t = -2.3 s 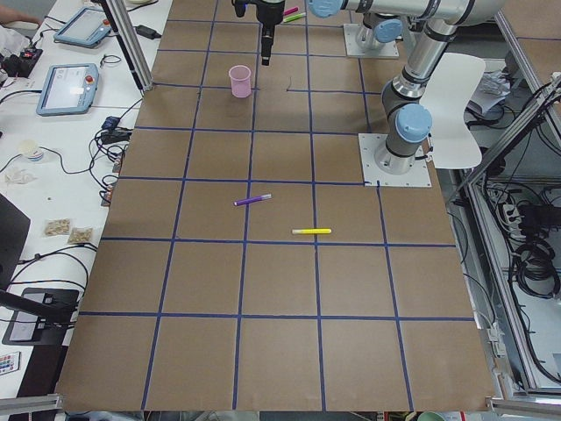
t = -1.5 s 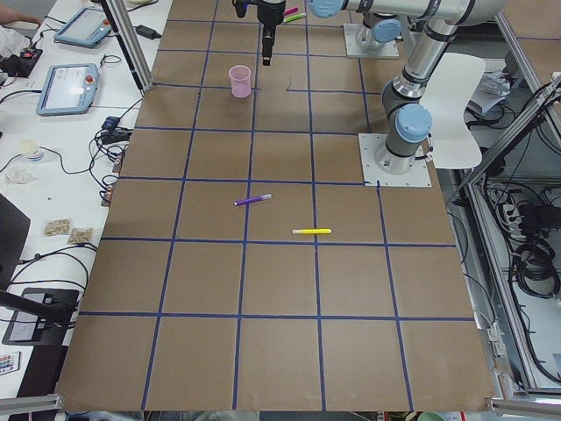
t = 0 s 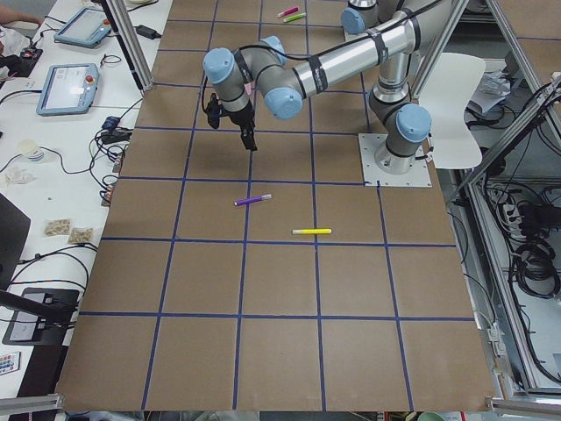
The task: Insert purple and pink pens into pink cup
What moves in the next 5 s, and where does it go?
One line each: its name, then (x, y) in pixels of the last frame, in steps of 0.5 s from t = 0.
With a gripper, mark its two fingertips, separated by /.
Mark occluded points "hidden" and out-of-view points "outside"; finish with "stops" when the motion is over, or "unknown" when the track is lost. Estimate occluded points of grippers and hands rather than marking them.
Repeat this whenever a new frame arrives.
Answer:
purple pen: (252, 200) (252, 200) (252, 200) (252, 200) (252, 200) (252, 200) (252, 201) (252, 201) (252, 198) (252, 194) (253, 188)
left gripper: (252, 152)/(254, 148) (243, 184)/(246, 180) (237, 205)/(241, 200) (237, 207)/(240, 201) (236, 209)/(239, 202) (236, 207)/(238, 202) (236, 206)/(238, 202) (236, 205)/(238, 201) (236, 201)/(237, 198) (235, 198)/(237, 194) (236, 191)/(238, 188)

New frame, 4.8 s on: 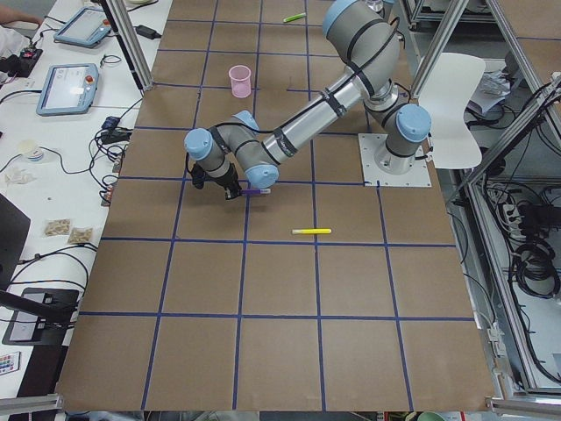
purple pen: (252, 192) (255, 180) (259, 168) (262, 164) (265, 163) (263, 162) (258, 151) (249, 128) (235, 90) (229, 68) (232, 66)
pink pen: hidden hidden (239, 26) (244, 41) (248, 59) (237, 73) hidden hidden hidden (242, 77) (242, 77)
left gripper: (235, 196)/(237, 192) (238, 184)/(240, 180) (241, 172)/(243, 167) (245, 168)/(246, 164) (248, 166)/(249, 163) (247, 164)/(247, 161) (241, 153)/(242, 149) (233, 128)/(234, 124) (220, 86)/(222, 83) (216, 63)/(217, 60) (219, 60)/(221, 57)
right gripper: outside outside (248, 14)/(245, 12) (253, 29)/(250, 27) (259, 46)/(255, 43) (260, 50)/(255, 47) (254, 32)/(250, 29) (250, 17)/(246, 14) outside outside outside

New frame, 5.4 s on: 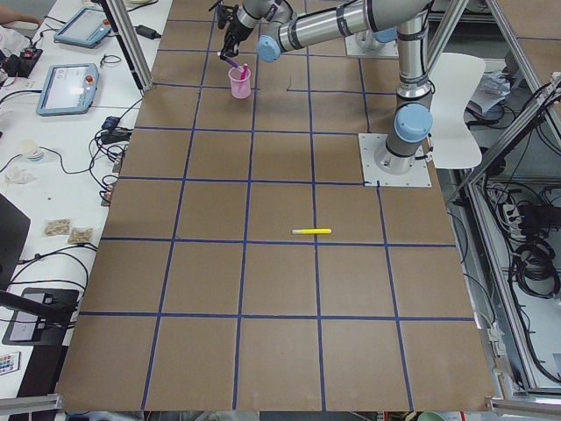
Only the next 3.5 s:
purple pen: (234, 64) (236, 69) (239, 74) (239, 77) stops
left gripper: (222, 58)/(224, 55) (224, 62)/(226, 59) (227, 67)/(228, 63) (226, 71)/(227, 67) (224, 74)/(225, 70) (223, 78)/(224, 73) (242, 73)/(243, 69) (254, 70)/(254, 66)

